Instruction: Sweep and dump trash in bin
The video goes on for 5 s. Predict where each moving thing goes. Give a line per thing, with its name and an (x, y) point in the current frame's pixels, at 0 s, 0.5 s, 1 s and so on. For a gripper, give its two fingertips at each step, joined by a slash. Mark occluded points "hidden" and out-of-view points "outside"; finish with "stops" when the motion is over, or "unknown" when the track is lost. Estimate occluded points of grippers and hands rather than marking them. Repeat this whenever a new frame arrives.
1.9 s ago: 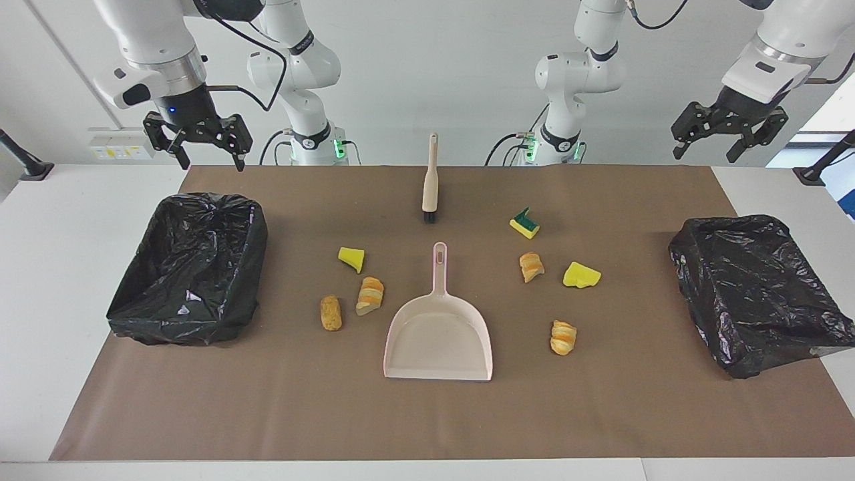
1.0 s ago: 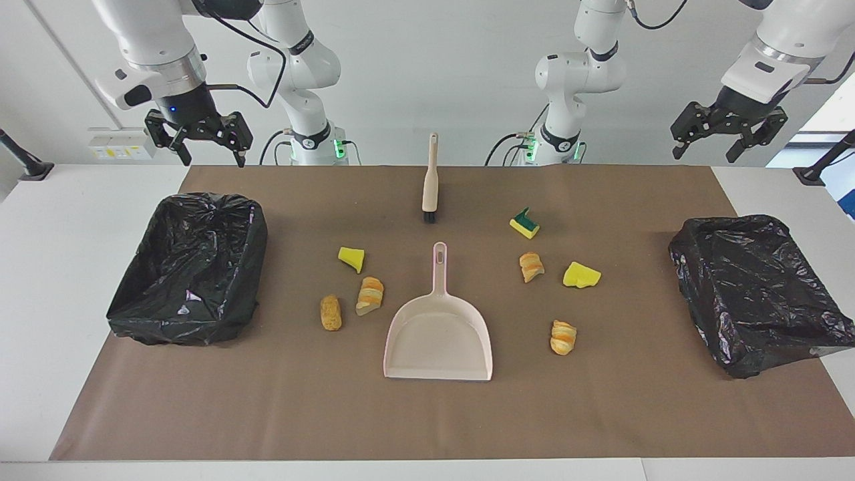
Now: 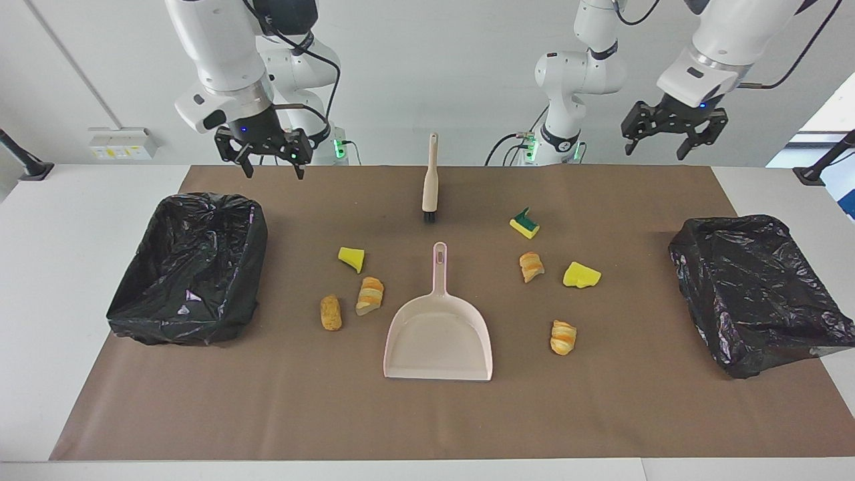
pink dustpan: (438, 329) (438, 329) (438, 329) (438, 329) (438, 329) (438, 329) (428, 333) (410, 329) (370, 300) (383, 276) (404, 263)
beige hand brush: (430, 180) (430, 180) (430, 180) hidden hidden hidden (430, 180) (430, 183) (466, 202) (531, 241) (598, 262)
robot's left gripper: (632, 152)/(680, 156) (520, 148)/(561, 151) (454, 140)/(490, 144) (424, 146)/(455, 150) (419, 154)/(449, 156) (419, 158)/(447, 160) (418, 155)/(443, 157) (427, 158)/(435, 159) (452, 170)/(461, 169) (514, 206)/(524, 205) (584, 226)/(595, 226)
robot's right gripper: (252, 174)/(298, 176) (330, 242)/(374, 246) (393, 265)/(433, 270) (414, 269)/(452, 272) (424, 264)/(461, 266) (427, 267)/(452, 267) (427, 269)/(440, 270) (403, 261)/(416, 259) (341, 228)/(355, 225) (328, 226)/(339, 218) (342, 229)/(349, 220)

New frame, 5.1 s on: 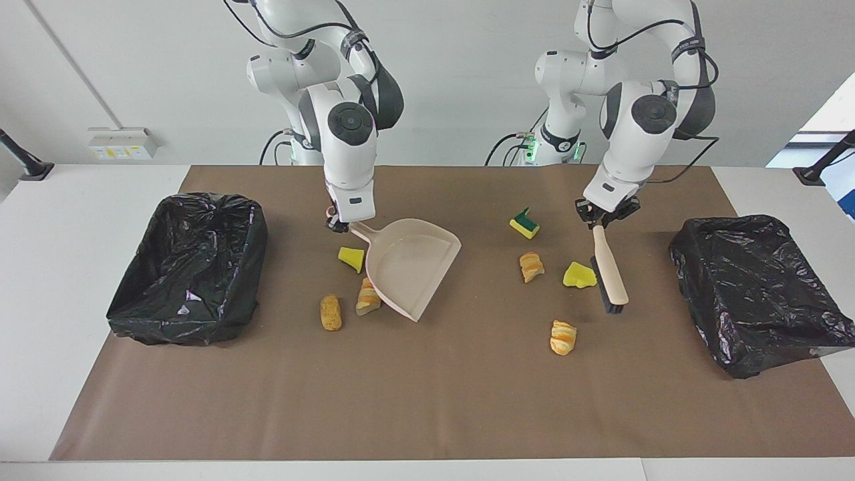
pink dustpan: (406, 262) (407, 266) (413, 268) (416, 269) (418, 269) (424, 266) stops
beige hand brush: (607, 265) (617, 263) (580, 257) (560, 242) (553, 212) (536, 195) (524, 212) (511, 233) (487, 240) (507, 243) (526, 246)
green and yellow sponge: (524, 223) (524, 223) (524, 223) (524, 223) (524, 223) (523, 225) (521, 238) (504, 263) (468, 267) (466, 271) (463, 274)
croissant piece: (532, 266) (532, 266) (524, 266) (516, 264) (513, 263) (513, 263) (511, 266) (494, 279) (466, 290) stops
yellow sponge piece: (581, 275) (581, 275) (556, 277) (538, 279) (532, 281) (532, 281) (531, 283) (528, 295) stops
robot's left gripper: (592, 227)/(602, 226) (602, 225)/(612, 225) (569, 221)/(579, 220) (531, 213)/(541, 211) (531, 180)/(539, 176) (507, 165)/(514, 160) (499, 186)/(506, 181) (497, 208)/(505, 205) (462, 205)/(471, 205) (462, 191)/(471, 192) (512, 202)/(522, 202)
robot's right gripper: (344, 230)/(351, 220) (345, 244)/(350, 234) (349, 251)/(353, 241) (357, 253)/(361, 242) (357, 253)/(361, 243) (364, 251)/(367, 241) stops

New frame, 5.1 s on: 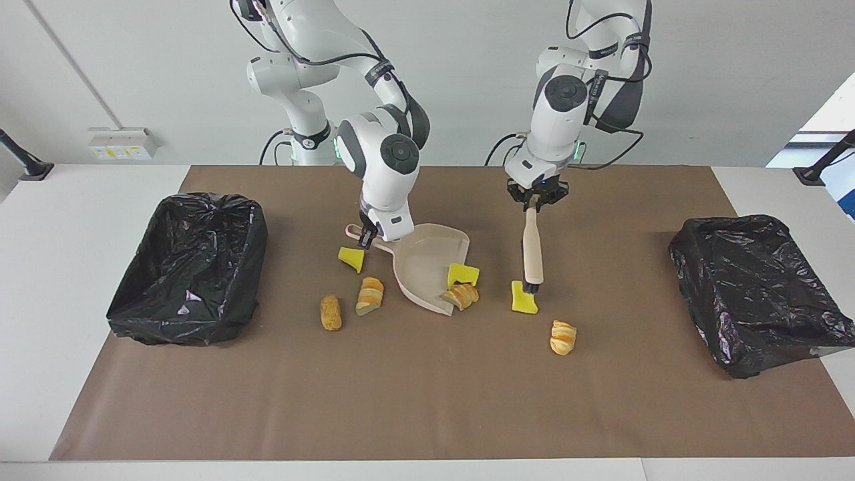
pink dustpan: (426, 265) (426, 267) (426, 267) (426, 267) (426, 267) (426, 267) (422, 268) (380, 260) (291, 241) (174, 223) (115, 218)
beige hand brush: (532, 247) (586, 297) (581, 315) (517, 289) (463, 256) (463, 242) (482, 225) (481, 202) (460, 178) stops
green and yellow sponge: (462, 275) (463, 277) (464, 277) (448, 268) (423, 257) (418, 256) (414, 257) (372, 247) (285, 226) (171, 209) (115, 205)
croissant piece: (461, 295) (461, 297) (461, 297) (446, 292) (421, 283) (413, 281) (407, 282) (361, 275) (268, 257) (151, 240) (95, 234)
yellow sponge piece: (524, 297) (524, 297) (524, 297) (494, 277) (448, 250) (442, 247) (442, 248) (405, 239) (325, 218) (211, 202) (154, 199)
striped bread roll: (564, 337) (564, 337) (549, 333) (496, 309) (443, 279) (434, 275) (430, 276) (387, 269) (298, 252) (184, 234) (131, 230)
robot's left gripper: (526, 210)/(536, 211) (583, 259)/(594, 260) (589, 278)/(600, 280) (516, 251)/(526, 253) (457, 215)/(466, 217) (462, 204)/(471, 205) (472, 190)/(481, 190) (474, 167)/(483, 166) (450, 151)/(459, 150) stops
robot's right gripper: (365, 245)/(369, 234) (366, 244)/(370, 234) (366, 247)/(371, 237) (366, 247)/(371, 237) (366, 247)/(371, 237) (366, 247)/(371, 237) (362, 247)/(367, 237) (329, 234)/(336, 224) (228, 205)/(238, 195) (81, 188)/(93, 178) (17, 183)/(28, 173)

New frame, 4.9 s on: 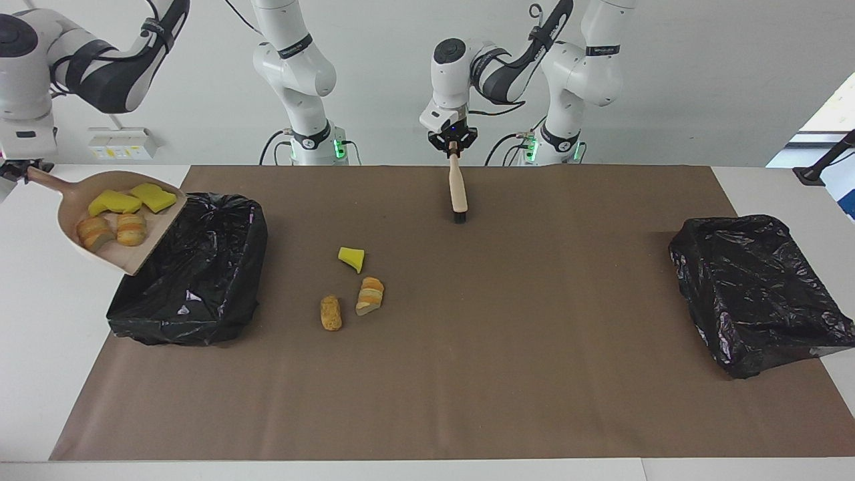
pink dustpan: (116, 216) (111, 224) (110, 221) (104, 205) (180, 209) (301, 253) (389, 297) (438, 306) (470, 309) stops
green and yellow sponge: (115, 203) (123, 214) (173, 235) (170, 239) hidden (170, 239) stops
croissant piece: (94, 232) (107, 243) (170, 260) (187, 262) stops
yellow sponge piece: (154, 198) (159, 206) (185, 220) (175, 222) hidden (175, 222) stops
striped bread roll: (131, 228) (142, 237) (205, 244) stops
robot's left gripper: (447, 156)/(456, 156) (447, 157)/(456, 156) (444, 159)/(458, 158) (445, 164)/(476, 163) (504, 163)/(545, 165) (578, 149)/(626, 151) (603, 159)/(653, 162) (608, 151)/(659, 156) stops
robot's right gripper: (22, 180)/(33, 169) (16, 194)/(24, 182) (17, 196)/(24, 184) outside/(4, 143) (96, 159)/(111, 151) (253, 189)/(268, 184) (370, 234)/(384, 232) (430, 243)/(443, 243) (457, 251)/(469, 250) (456, 250)/(470, 250) (433, 239)/(469, 235)

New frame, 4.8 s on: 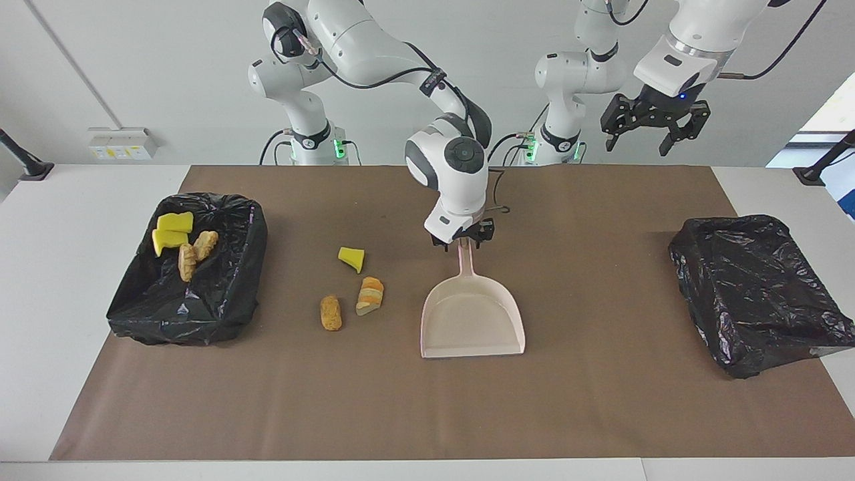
pink dustpan: (472, 310) (472, 310) (472, 310) (472, 310) (472, 310) (472, 310) (482, 309) (491, 310) (484, 298) (464, 283) (450, 273)
beige hand brush: hidden (454, 180) (454, 180) (454, 180) (454, 180) (454, 180) (451, 180) (420, 182) (353, 221) (320, 259) (314, 280)
robot's left gripper: (611, 148)/(661, 152) (600, 161)/(650, 166) (516, 228)/(561, 232) (451, 259)/(489, 262) (445, 265)/(481, 268) (458, 270)/(476, 271) (474, 270)/(486, 271) (509, 267)/(521, 273) (515, 264)/(525, 273) (492, 250)/(499, 260) (483, 245)/(488, 255)
robot's right gripper: (447, 249)/(475, 246) (426, 202)/(464, 198) (421, 151)/(455, 145) (433, 145)/(465, 141) (435, 152)/(464, 149) (440, 154)/(457, 153) (445, 155)/(453, 154) (419, 148)/(428, 148) (345, 182)/(355, 183) (289, 227)/(299, 227) (310, 244)/(320, 243)

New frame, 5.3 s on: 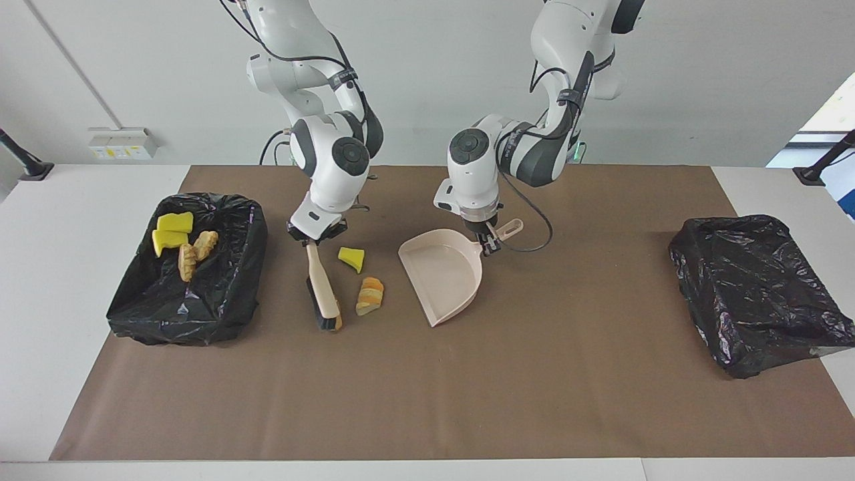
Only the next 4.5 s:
pink dustpan: (448, 271) (449, 265) (449, 265) (449, 263) (448, 260) (448, 254) (453, 255) (470, 263) (551, 279) (648, 283)
beige hand brush: (322, 283) (379, 259) (403, 243) (356, 232) (341, 232) (363, 232) (398, 225) (399, 216) (419, 192) (444, 178)
small yellow sponge wedge: (351, 258) (359, 256) (369, 254) (371, 254) (371, 254) (386, 248) (417, 240) (444, 245) (521, 262) (613, 265)
striped bread piece: (370, 295) (410, 273) (444, 255) (450, 250) (449, 246) (448, 242) (453, 243) (471, 251) (552, 267) (647, 270)
brown nugget: (333, 314) (402, 292) (445, 280) (454, 275) (452, 271) (451, 266) (455, 268) (472, 277) (559, 294) (663, 299)
robot's left gripper: (484, 243)/(489, 253) (485, 242)/(489, 251) (485, 242)/(490, 251) (485, 242)/(490, 251) (482, 237)/(486, 246) (482, 234)/(486, 243) (490, 240)/(493, 249) (529, 256)/(532, 266) (610, 265)/(617, 276) (711, 259)/(722, 270)
robot's right gripper: (333, 240)/(343, 239) (381, 224)/(390, 221) (410, 208)/(418, 205) (343, 195)/(353, 193) (331, 200)/(340, 198) (385, 196)/(393, 194) (401, 188)/(409, 186) (390, 174)/(399, 172) (425, 149)/(434, 148) (440, 144)/(449, 144)

